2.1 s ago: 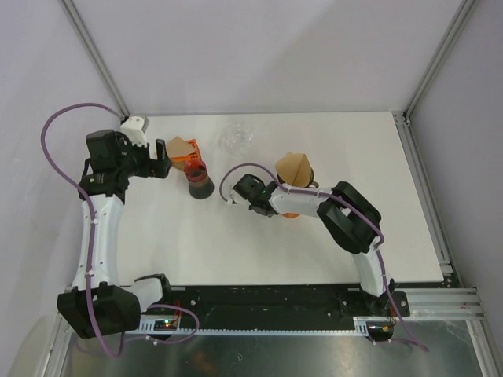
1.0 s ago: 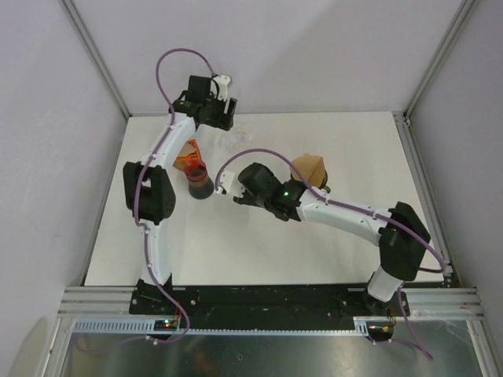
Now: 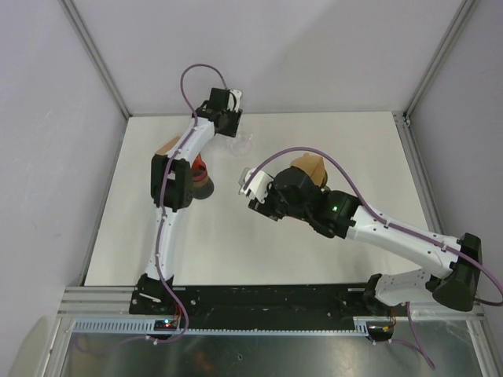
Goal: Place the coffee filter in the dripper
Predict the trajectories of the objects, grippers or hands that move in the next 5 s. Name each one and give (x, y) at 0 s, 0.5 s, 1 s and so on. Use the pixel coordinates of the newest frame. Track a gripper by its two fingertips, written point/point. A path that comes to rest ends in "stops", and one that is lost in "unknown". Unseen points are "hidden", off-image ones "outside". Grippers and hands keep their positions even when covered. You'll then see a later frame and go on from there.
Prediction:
clear glass dripper: (238, 142) (241, 145) (235, 142) (232, 152) (231, 166) (252, 167) (270, 165) (269, 172) (262, 174) (255, 177) (249, 180)
dark carafe with red rim: (199, 180) (199, 180) (199, 180) (199, 180) (199, 180) (199, 180) (199, 180) (201, 181) (215, 192) (230, 202) (243, 211)
brown paper coffee filter: (170, 147) hidden (180, 148) hidden hidden (180, 148) hidden hidden hidden hidden (171, 148)
robot's left gripper: (225, 130)/(234, 133) (236, 133)/(236, 133) (227, 127)/(227, 127) (223, 146)/(223, 146) (220, 158)/(221, 158) (185, 141)/(206, 153) (184, 154)/(201, 161) (186, 157)/(194, 162) (199, 168)/(199, 168) (222, 189)/(222, 189) (230, 195)/(232, 197)
robot's right gripper: (259, 204)/(265, 191) (260, 205)/(266, 191) (259, 171)/(282, 155) (240, 148)/(259, 139) (242, 155)/(242, 155) (265, 155)/(265, 155) (282, 153)/(283, 152) (282, 159)/(283, 159) (281, 160)/(282, 160) (268, 164)/(268, 164) (259, 170)/(259, 170)

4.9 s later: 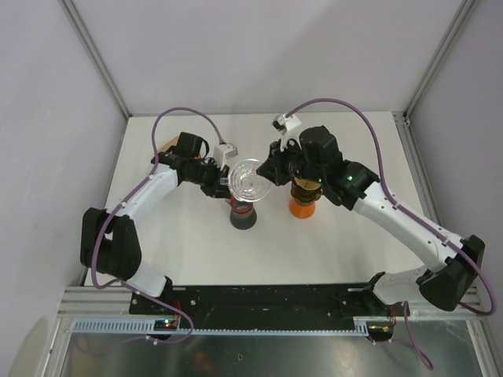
clear glass dripper: (249, 180) (241, 184) (235, 188) stops
robot's left gripper: (230, 196)/(231, 196) (197, 165)/(212, 174) (170, 169)/(187, 174) (169, 169)/(187, 174) (170, 172)/(186, 175) (161, 162)/(178, 168) (154, 147)/(172, 151) (154, 153)/(165, 169) (154, 154)/(158, 164) (159, 158)/(162, 168) (160, 159)/(160, 159)
robot's right gripper: (259, 170)/(259, 170) (250, 176)/(250, 176) (245, 181)/(245, 181) (249, 180)/(249, 180) (241, 180)/(252, 176) (236, 171)/(249, 162) (231, 181)/(244, 168) (237, 185)/(250, 172) (242, 188)/(256, 174) stops

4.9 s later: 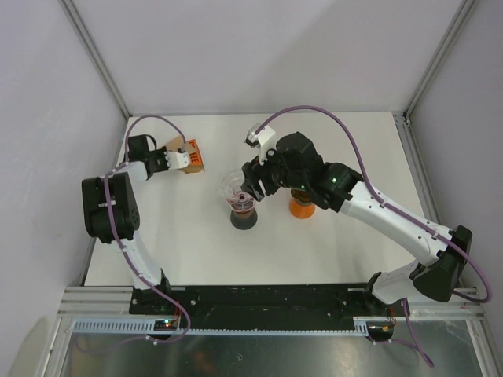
brown paper coffee filter: (178, 148) (179, 148) (179, 148) (178, 147) (175, 148) (171, 152) (174, 148) (196, 164) (211, 193) (216, 215) (222, 237)
robot's left gripper: (160, 158)/(160, 158) (157, 156)/(159, 161) (154, 147)/(157, 162) (162, 150)/(162, 158) (161, 156)/(161, 156) (158, 161)/(158, 161) (164, 162)/(164, 162) (181, 171)/(181, 171) (199, 216)/(199, 216) (199, 205)/(202, 234) (205, 220)/(205, 231)
robot's right gripper: (242, 187)/(255, 174) (241, 188)/(255, 175) (241, 190)/(254, 176) (240, 190)/(253, 176) (240, 190)/(253, 176) (240, 190)/(253, 176) (240, 191)/(253, 176) (230, 203)/(244, 174) (222, 203)/(228, 176) (226, 217)/(226, 217) (240, 245)/(240, 245)

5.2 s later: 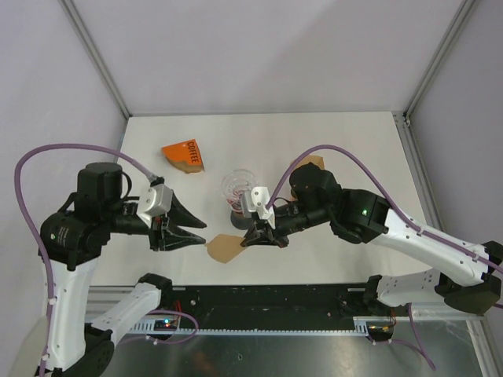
robot's left gripper: (207, 227)/(207, 239) (208, 235)/(207, 245) (209, 238)/(208, 248) (209, 243)/(209, 244) (209, 242)/(209, 242) (209, 239)/(209, 239) (208, 237)/(208, 237) (208, 236)/(208, 236) (207, 230)/(207, 230) (207, 231)/(207, 232) (209, 235)/(208, 236)

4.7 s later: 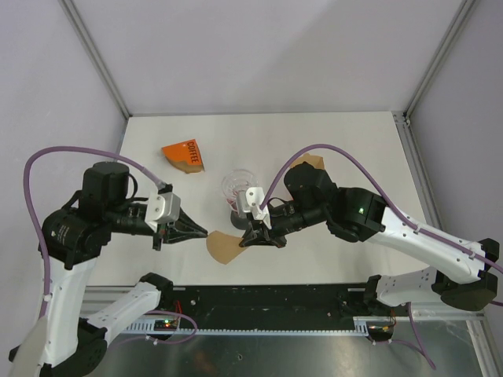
brown paper coffee filter: (225, 247) (226, 244) (226, 243) (226, 241) (224, 235) stops
robot's left gripper: (208, 233)/(208, 233) (208, 236)/(208, 238) (208, 238)/(208, 239) (209, 240)/(209, 245) (207, 232)/(207, 240) (206, 234)/(206, 234) (207, 232)/(207, 232) (206, 230)/(206, 230) stops
robot's right gripper: (239, 244)/(239, 244) (240, 237)/(240, 237) (239, 235)/(239, 235) (236, 232)/(236, 232) (238, 230)/(238, 230) (239, 230)/(239, 230) (239, 232)/(239, 232) stops

